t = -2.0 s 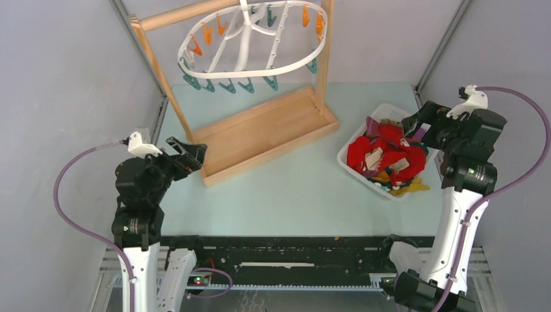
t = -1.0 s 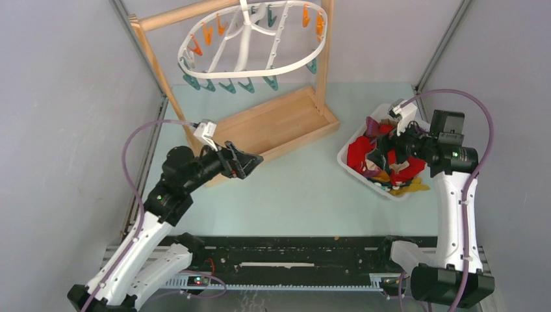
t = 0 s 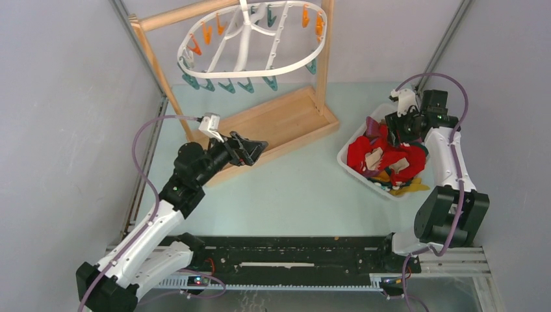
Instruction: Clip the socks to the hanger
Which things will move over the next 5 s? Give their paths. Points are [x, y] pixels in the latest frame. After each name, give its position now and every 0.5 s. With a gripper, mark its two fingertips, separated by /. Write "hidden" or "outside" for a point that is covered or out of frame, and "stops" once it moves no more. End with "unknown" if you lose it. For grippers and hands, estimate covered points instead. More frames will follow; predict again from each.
red sock with white figure: [394, 144] [394, 144] [398, 136] [379, 133] [355, 144] [334, 162] [334, 162] [325, 161] [312, 161] [304, 164] [300, 161]
robot's left gripper: [249, 139]/[266, 142] [253, 138]/[269, 141] [252, 136]/[268, 140] [269, 140]/[281, 156] [306, 160]/[314, 174] [315, 159]/[325, 169] [325, 153]/[334, 162] [333, 160]/[333, 160] [311, 166]/[311, 166] [302, 158]/[302, 158] [297, 154]/[297, 154]
robot's right gripper: [388, 139]/[401, 134] [389, 136]/[393, 134] [396, 129]/[396, 129] [402, 109]/[402, 109] [357, 140]/[357, 140] [342, 150]/[342, 150] [338, 151]/[338, 151] [334, 153]/[336, 149] [338, 180]/[338, 150] [313, 195]/[314, 168] [306, 175]/[314, 151]

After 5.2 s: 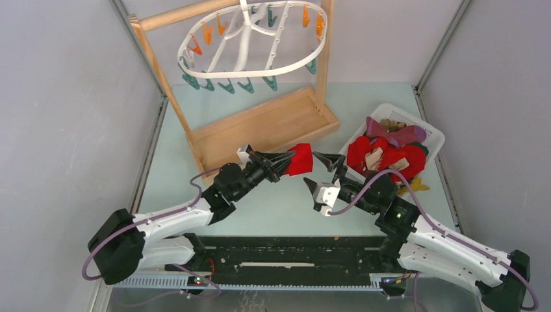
red sock with white figure: [299, 159] [298, 159] [297, 161] [303, 163] [308, 180] [310, 191] stops
robot's left gripper: [296, 152]/[296, 152] [295, 151]/[295, 151] [296, 152]/[296, 152] [296, 158]/[293, 150] [280, 161]/[287, 166] [297, 165]/[306, 190] [312, 175]/[316, 191] [318, 183]/[318, 183] [315, 188]/[315, 188] stops
robot's right gripper: [304, 178]/[312, 154] [299, 177]/[309, 155] [301, 165]/[303, 159] [309, 166]/[309, 166] [320, 171]/[320, 171] [325, 177]/[325, 177] [324, 179]/[324, 179] [326, 187]/[324, 174] [327, 195]/[325, 168] [325, 186]/[326, 163] [324, 176]/[324, 173]

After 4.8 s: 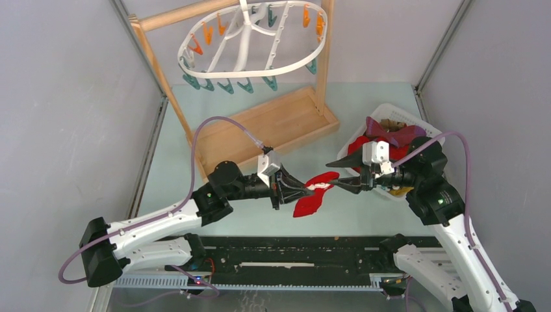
red sock with white figure: [313, 193] [311, 195] [313, 193] [311, 190] [310, 187] [311, 185] [311, 186] [309, 187] [299, 177] [285, 162] [286, 160]
robot's left gripper: [314, 191]/[314, 191] [307, 183]/[309, 193] [299, 168]/[306, 189] [307, 169]/[313, 185] [313, 175]/[313, 175] [314, 170]/[314, 170] [311, 166]/[313, 174] [314, 169]/[314, 169] [293, 157]/[293, 157] [283, 148]/[283, 148] [286, 144]/[286, 144]
robot's right gripper: [325, 180]/[326, 165] [324, 175]/[324, 175] [322, 174]/[322, 174] [321, 173]/[321, 173] [321, 173]/[321, 173] [320, 171]/[320, 171] [320, 170]/[320, 170] [320, 172]/[320, 170] [322, 163]/[330, 136] [318, 121]/[335, 95] [307, 90]/[326, 70]

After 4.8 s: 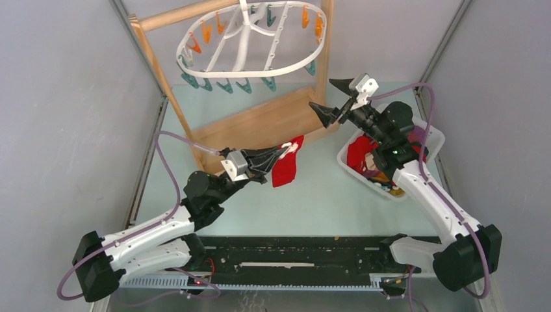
red sock with white figure: [287, 161] [286, 156] [287, 155] [288, 151] [288, 140] [291, 135] [297, 138] [299, 139] [298, 132] stops
teal clip: [311, 68] [310, 69] [310, 69] [310, 70] [305, 77] [302, 80] stops
robot's left gripper: [285, 145]/[285, 145] [286, 139]/[286, 139] [285, 135]/[285, 135] [286, 135]/[286, 135] [284, 121]/[284, 121] [288, 124]/[288, 124] [297, 115]/[297, 115] [297, 117]/[297, 117] [297, 110]/[297, 110] [296, 104]/[296, 104] [296, 115]/[296, 115]
robot's right gripper: [310, 101]/[329, 81] [299, 74]/[318, 55] [296, 68]/[310, 54] [301, 56]/[306, 52] [295, 65]/[299, 62] [291, 72]/[295, 70] [293, 73]/[297, 71] [295, 74]/[300, 71] [298, 71]/[299, 70] stops

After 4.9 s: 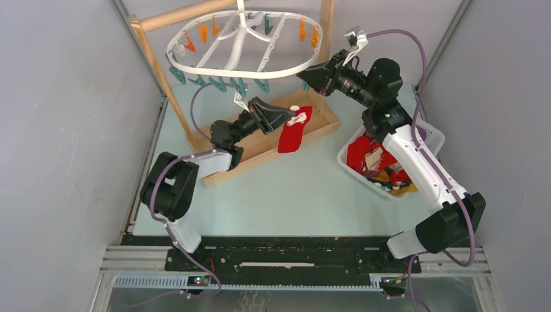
red sock with white figure: [294, 129] [292, 141] [291, 133] [290, 125] [292, 122] [293, 122] [294, 122] [285, 136] [277, 152] [271, 156] [265, 158]
robot's left gripper: [295, 111]/[295, 111] [289, 121]/[289, 121] [291, 113]/[291, 113] [295, 102]/[295, 102] [296, 98]/[296, 98] [296, 95]/[296, 95] [298, 97]/[298, 97] [289, 113]/[289, 113] [283, 129]/[283, 129] [275, 136]/[275, 136] [267, 136]/[267, 136]
robot's right gripper: [299, 72]/[301, 71] [299, 72]/[301, 71] [298, 73]/[300, 71] [298, 73]/[299, 72] [297, 73]/[299, 72] [296, 74]/[298, 73] [296, 75]/[299, 72] [297, 91]/[308, 78] [317, 118]/[328, 95] [312, 121]/[319, 95] [301, 106]/[312, 81]

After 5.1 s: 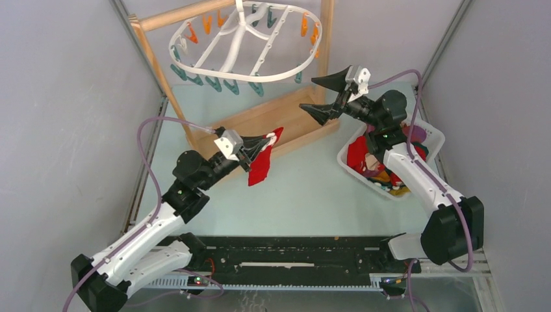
red sock with white figure: [263, 158] [270, 151] [273, 148] [274, 149] [274, 149] [274, 149] [275, 148] [280, 141] [286, 132] [290, 130] [291, 126]
robot's left gripper: [269, 137]/[269, 137] [278, 131]/[278, 131] [280, 125]/[280, 125] [282, 126]/[282, 126] [283, 127]/[283, 127] [283, 127]/[283, 127] [283, 126]/[283, 126] [286, 116]/[286, 116] [289, 108]/[289, 108] [291, 107]/[291, 107] [292, 103]/[292, 103]
robot's right gripper: [301, 103]/[312, 80] [303, 85]/[313, 66] [301, 84]/[309, 65] [294, 79]/[302, 61] [292, 79]/[298, 63] [291, 75]/[297, 61] [293, 70]/[296, 63] [293, 72]/[295, 68] stops

